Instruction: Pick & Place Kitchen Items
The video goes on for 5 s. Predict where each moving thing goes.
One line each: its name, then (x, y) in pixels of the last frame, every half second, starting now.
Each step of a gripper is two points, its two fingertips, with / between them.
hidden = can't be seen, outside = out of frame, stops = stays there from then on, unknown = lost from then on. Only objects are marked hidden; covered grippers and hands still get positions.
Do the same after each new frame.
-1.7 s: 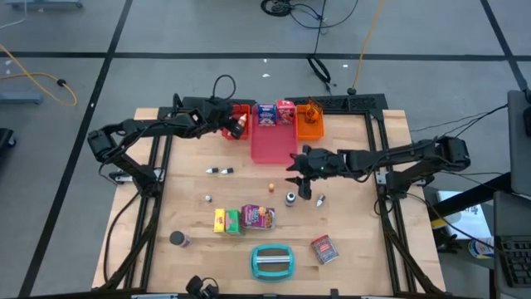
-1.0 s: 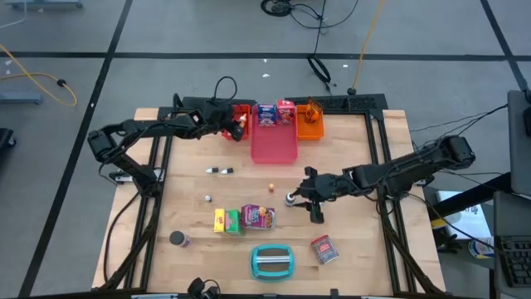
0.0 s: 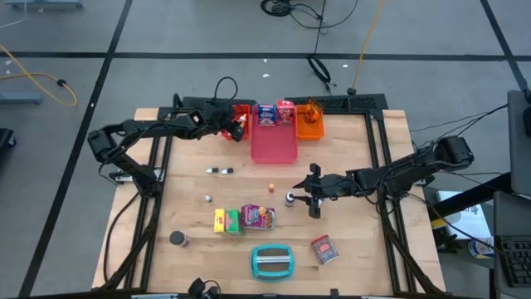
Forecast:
white bottle with dark cap: (290, 199) (290, 195) (290, 190) (291, 176) (289, 155) (279, 151) (274, 148) (274, 146) (273, 145) (272, 141) (258, 119)
robot's left gripper: (234, 117)/(241, 123) (235, 118)/(241, 123) (236, 118)/(242, 124) (253, 124)/(257, 130) (272, 139)/(271, 148) (274, 144)/(274, 153) (275, 145)/(274, 153) (275, 140)/(275, 150) (276, 144)/(276, 149) (275, 139)/(275, 143) (260, 117)/(262, 121)
robot's right gripper: (292, 197)/(293, 188) (287, 201)/(287, 193) (286, 198)/(286, 192) (288, 173)/(289, 168) (288, 153)/(289, 147) (276, 147)/(278, 141) (268, 144)/(269, 138) (267, 142)/(269, 136) (268, 143)/(269, 137) (270, 143)/(272, 135) (276, 148)/(278, 141)

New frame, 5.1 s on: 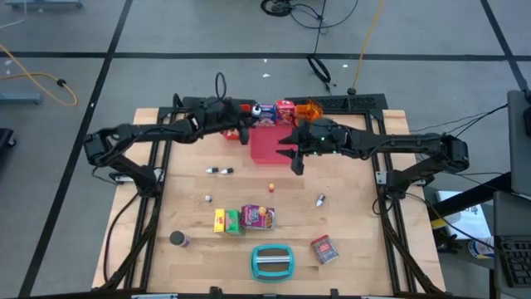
white bottle with dark cap: (255, 114) (238, 106) (233, 112) (234, 117) stops
robot's left gripper: (256, 114)/(258, 118) (238, 107)/(240, 110) (232, 111)/(236, 114) (232, 111)/(239, 117) (235, 117)/(242, 125) (239, 122)/(246, 130) stops
robot's right gripper: (276, 151)/(278, 144) (278, 164)/(279, 156) (279, 164)/(280, 157) (281, 166)/(282, 159) (293, 184)/(295, 178) (316, 198)/(318, 192) (319, 198)/(324, 194) (318, 200)/(324, 197) (316, 206)/(320, 204) (312, 214)/(313, 210) (320, 204)/(319, 200)

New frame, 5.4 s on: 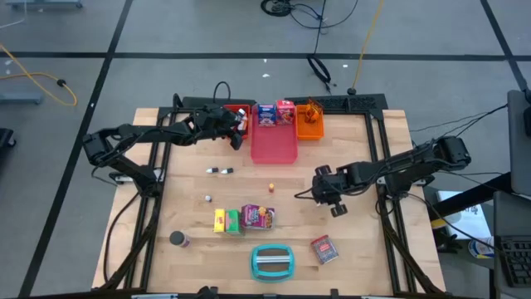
small dark bottle with white cap: hidden hidden hidden hidden (292, 172) (281, 155) (275, 145) (274, 147) (273, 149) stops
robot's left gripper: (240, 123)/(247, 131) (240, 123)/(247, 131) (240, 123)/(247, 131) (242, 124)/(248, 132) (259, 129)/(261, 140) (267, 133)/(268, 146) (270, 140)/(269, 155) (271, 142)/(270, 158) (270, 147)/(270, 154) (270, 151)/(270, 153) (270, 151)/(270, 153)
robot's right gripper: (321, 199)/(319, 194) (322, 204)/(319, 197) (322, 205)/(319, 199) (315, 196)/(314, 193) (290, 170)/(290, 167) (273, 147)/(274, 144) (272, 145)/(273, 142) (271, 148)/(271, 145) (270, 149)/(271, 146) (269, 151)/(270, 148) (269, 154)/(271, 146)

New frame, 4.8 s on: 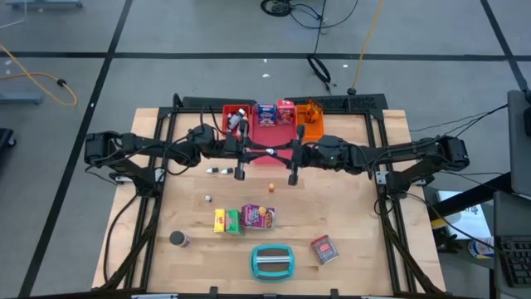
small dark bottle with white cap: (272, 152) (272, 148) (255, 128) (236, 126) (230, 129) stops
robot's left gripper: (270, 152)/(270, 154) (270, 147)/(269, 148) (257, 126)/(257, 127) (236, 118)/(237, 119) (232, 114)/(234, 116) (229, 114)/(233, 118) (229, 124)/(233, 131) (223, 149)/(225, 155) (212, 166)/(214, 173) stops

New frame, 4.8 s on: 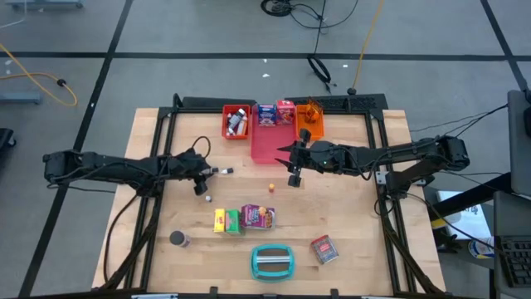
small dark bottle with white cap: (212, 170) (212, 170) (213, 169) (218, 158) (225, 142) (227, 137) (230, 132) stops
robot's left gripper: (211, 168)/(213, 174) (211, 167)/(213, 174) (213, 170)/(214, 173) (220, 159)/(221, 161) (225, 131)/(226, 133) (227, 118)/(229, 120) (233, 121)/(234, 123) (231, 119)/(235, 123) (233, 126)/(238, 132) (227, 155)/(229, 163) (219, 183)/(218, 192)

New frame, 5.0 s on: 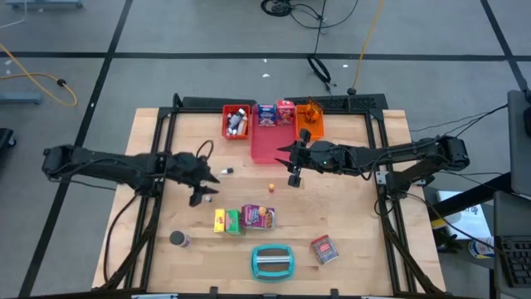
small gray bottle with white cap: (208, 199) (208, 199) (208, 199) (208, 199) (208, 198) (213, 188) (217, 164) (222, 145) (228, 134) (233, 124) (234, 124)
robot's left gripper: (219, 183)/(218, 192) (212, 193)/(211, 202) (209, 193)/(209, 202) (211, 196)/(211, 204) (210, 197)/(210, 201) (216, 190)/(216, 192) (222, 164)/(223, 166) (221, 140)/(223, 142) (227, 130)/(229, 132) (234, 123)/(236, 125) (232, 122)/(238, 128)

